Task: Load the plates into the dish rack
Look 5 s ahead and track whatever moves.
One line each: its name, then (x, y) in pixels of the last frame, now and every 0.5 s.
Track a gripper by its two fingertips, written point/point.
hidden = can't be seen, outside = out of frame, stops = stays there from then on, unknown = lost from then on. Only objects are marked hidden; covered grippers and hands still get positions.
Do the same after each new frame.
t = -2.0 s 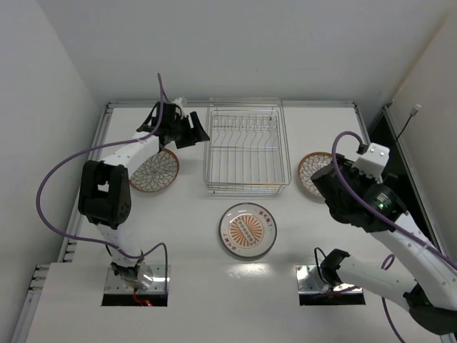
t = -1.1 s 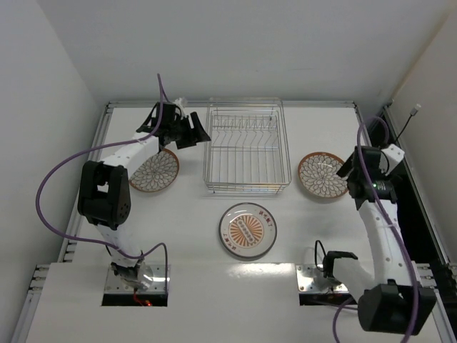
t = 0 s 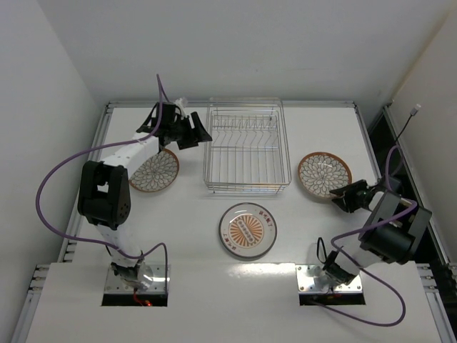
brown-rimmed floral plate: (325, 175) (338, 171) (325, 146) (281, 128) hidden (281, 115) (277, 113) (270, 119) (263, 123) stops
robot's right gripper: (331, 191)/(332, 197) (345, 188)/(345, 189) (335, 164)/(335, 164) (304, 128)/(304, 128) (302, 114)/(303, 115) (292, 104)/(292, 104) (285, 100)/(285, 99) (275, 105)/(275, 105) (264, 115)/(268, 115) (258, 125)/(275, 121) (266, 122)/(291, 119)

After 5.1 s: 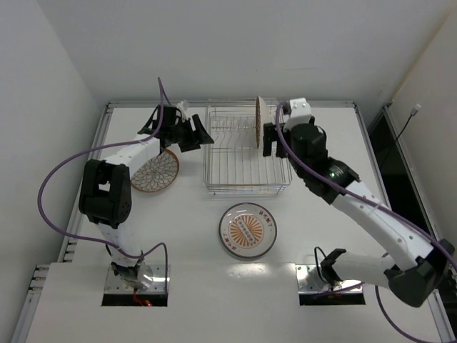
orange sunburst plate: (248, 230) (248, 230) (248, 230) (248, 230) (246, 230) (241, 229) (260, 215) (266, 173) (262, 124) (253, 109) (251, 114)
robot's left gripper: (202, 146)/(213, 141) (197, 144)/(208, 140) (165, 136)/(183, 132) (169, 147)/(188, 144) (181, 147)/(200, 143) (187, 148)/(204, 143) stops
robot's right gripper: (265, 136)/(289, 132) (269, 208)/(286, 206) (269, 231)/(284, 233) (268, 233)/(282, 236) (267, 234)/(275, 235) (268, 230)/(268, 230) (285, 215)/(285, 215) (302, 177)/(302, 177) (275, 112)/(275, 112) (256, 102)/(256, 102) (254, 103)/(254, 103)

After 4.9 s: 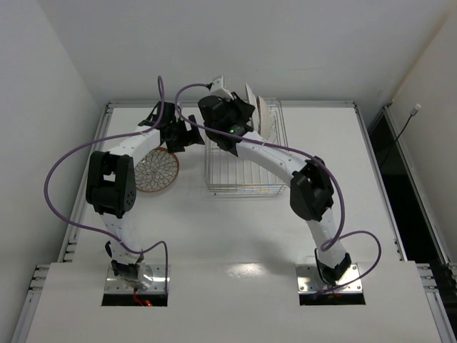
orange sunburst plate: (252, 113) (250, 117) (252, 123) hidden (252, 124) stops
brown-rimmed floral plate: (154, 170) (154, 170) (154, 170) (154, 170) (154, 170) (153, 169) (147, 165) (167, 144) (183, 118) (236, 100) (249, 121)
robot's left gripper: (188, 149)/(205, 143) (188, 149)/(205, 143) (188, 149)/(205, 143) (174, 148)/(193, 144) (167, 157)/(187, 156) (166, 164)/(182, 165) (166, 163)/(167, 163) (182, 135)/(182, 135) (198, 103)/(198, 103) (243, 90)/(243, 90) (255, 110)/(255, 110)
robot's right gripper: (255, 104)/(255, 104) (250, 108)/(250, 108) (248, 116)/(263, 114) (247, 143)/(270, 139) (276, 208)/(293, 207) (276, 222)/(292, 223) (275, 225)/(292, 226) stops

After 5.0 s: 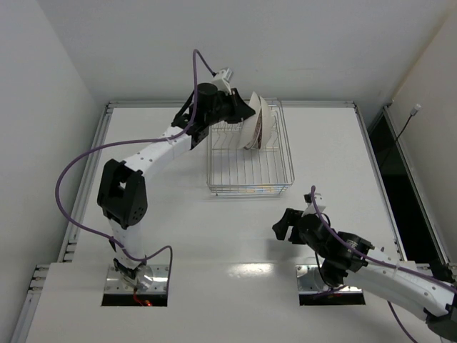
brown-rimmed floral plate: (249, 121) (247, 121) (247, 120) (249, 119) (247, 119) (244, 120) (238, 124) (241, 124) stops
robot's left gripper: (255, 110)/(255, 110) (252, 109)/(252, 109) (255, 108)/(256, 108) (259, 110)/(259, 110) (251, 109)/(251, 109) (248, 105)/(248, 105) (238, 108)/(239, 108) (244, 109)/(250, 102) (244, 106)/(260, 95) (246, 110)/(264, 102) (244, 115)/(257, 108)

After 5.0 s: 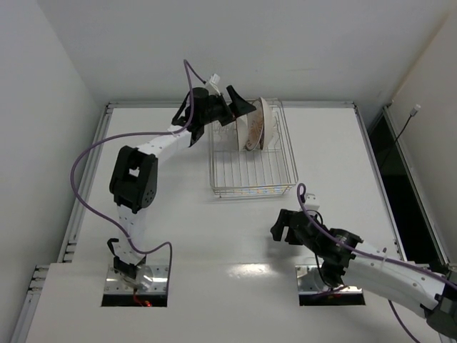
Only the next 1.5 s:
robot's left gripper: (244, 114)/(258, 107) (244, 122)/(257, 117) (232, 121)/(252, 118) (254, 142)/(279, 149)
robot's right gripper: (274, 228)/(292, 230) (273, 227)/(291, 230) (273, 227)/(291, 229) (277, 216)/(295, 220)

